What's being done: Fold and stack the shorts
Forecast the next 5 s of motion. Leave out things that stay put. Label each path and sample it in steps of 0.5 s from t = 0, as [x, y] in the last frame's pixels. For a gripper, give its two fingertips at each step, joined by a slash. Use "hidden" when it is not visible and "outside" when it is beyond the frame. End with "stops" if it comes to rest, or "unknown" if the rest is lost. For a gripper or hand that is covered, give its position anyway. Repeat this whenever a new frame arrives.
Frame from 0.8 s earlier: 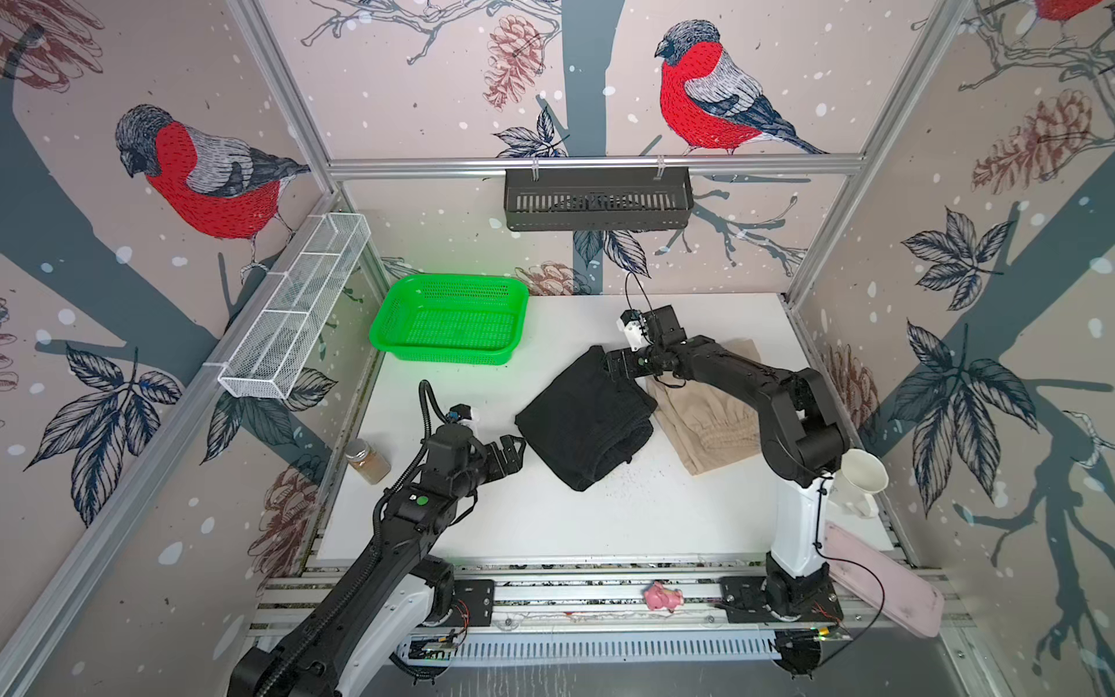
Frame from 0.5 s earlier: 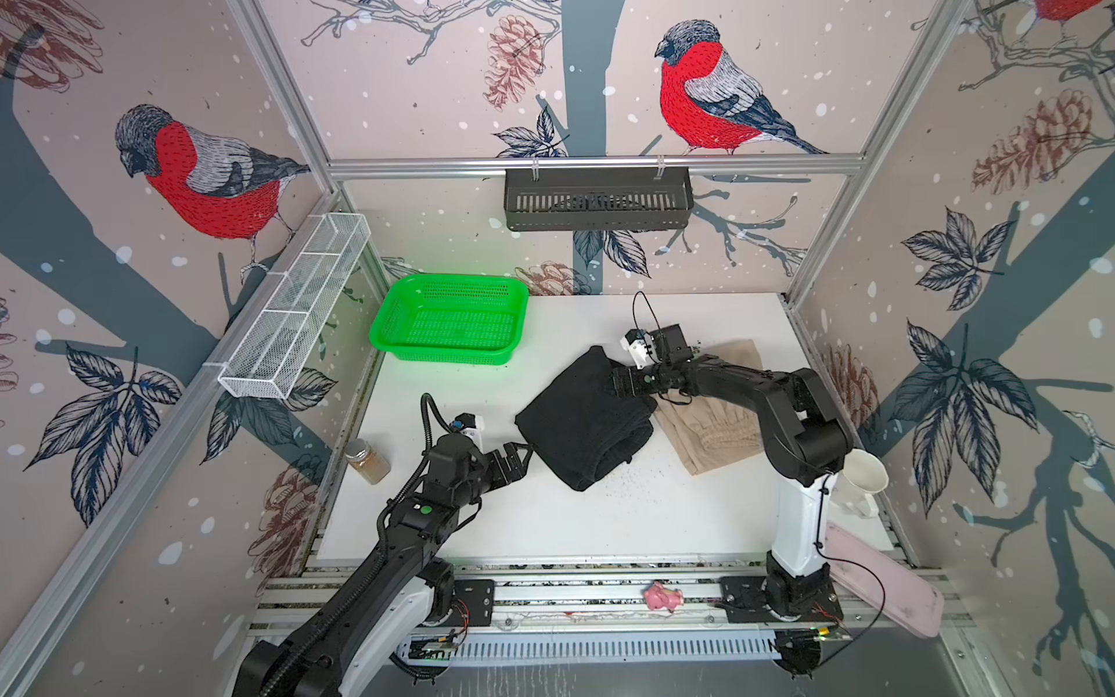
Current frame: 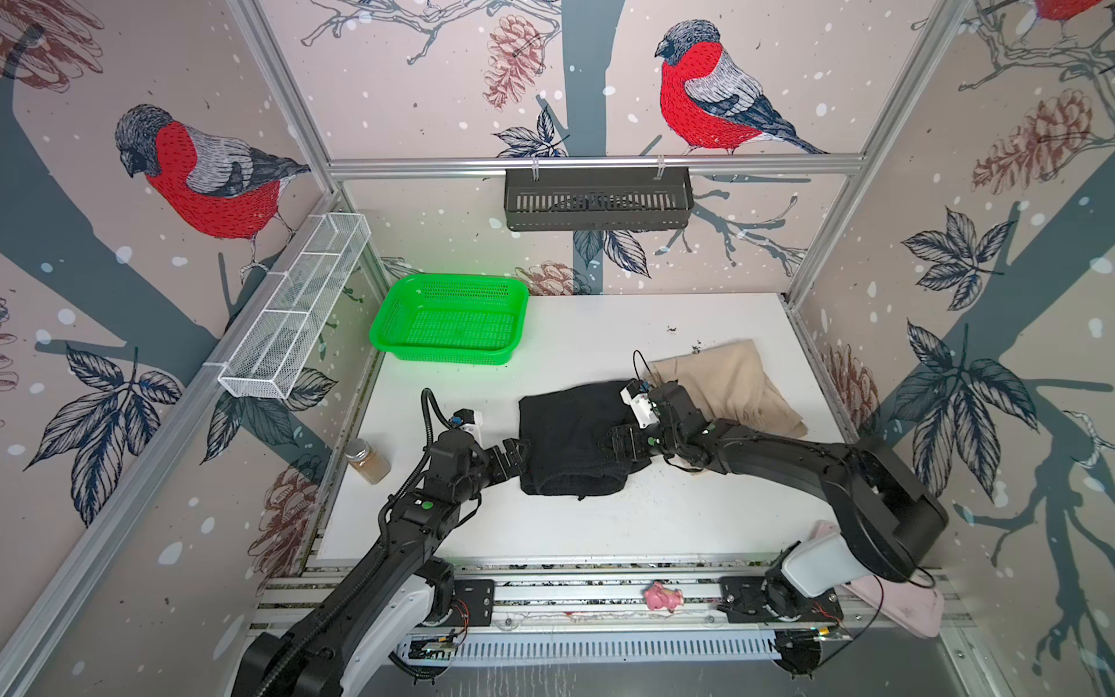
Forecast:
black shorts: [580, 437] [580, 441] [580, 441] [577, 443] [585, 439] [650, 396] [723, 389] [730, 399] [725, 399] [731, 372] [738, 344]
beige shorts: [725, 403] [725, 403] [725, 403] [725, 403] [725, 404] [727, 409] [728, 409] [728, 411] [728, 411] [735, 385] [742, 359]
robot's left gripper: [495, 456]/[528, 444] [489, 441]/[525, 430] [514, 443]/[546, 435] [529, 444]/[544, 441] [553, 448]/[556, 447] [614, 406]/[617, 405] [692, 399]/[694, 399] [693, 411]/[700, 410] [644, 370]/[680, 371] [562, 404]/[600, 403] [531, 405]/[570, 399]
robot's right gripper: [601, 443]/[632, 436] [633, 424]/[669, 424] [619, 445]/[652, 447] [608, 441]/[635, 442] [618, 426]/[621, 426] [686, 379]/[689, 380] [757, 371]/[761, 373] [753, 376]/[773, 386] [751, 340]/[789, 351] [704, 410]/[740, 417] [717, 371]/[750, 381]

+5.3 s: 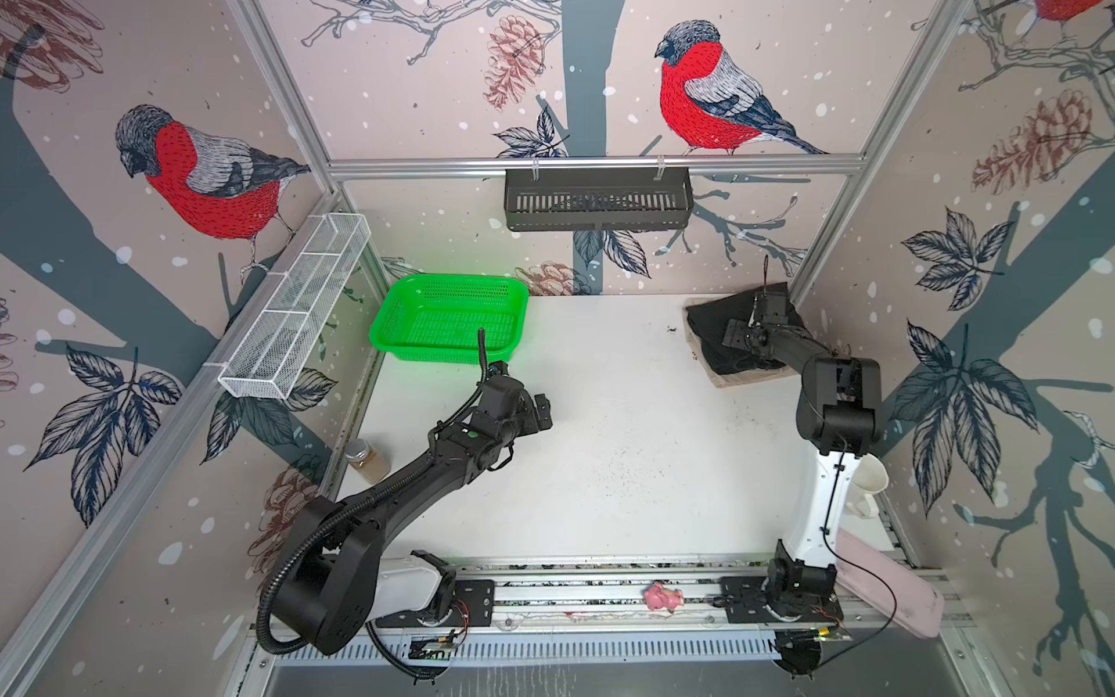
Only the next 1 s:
robot's left gripper: [509, 412]/[548, 403] [469, 402]/[510, 391] [404, 420]/[447, 401]
robot's right gripper: [728, 338]/[761, 346] [720, 326]/[757, 335] [734, 404]/[778, 414]

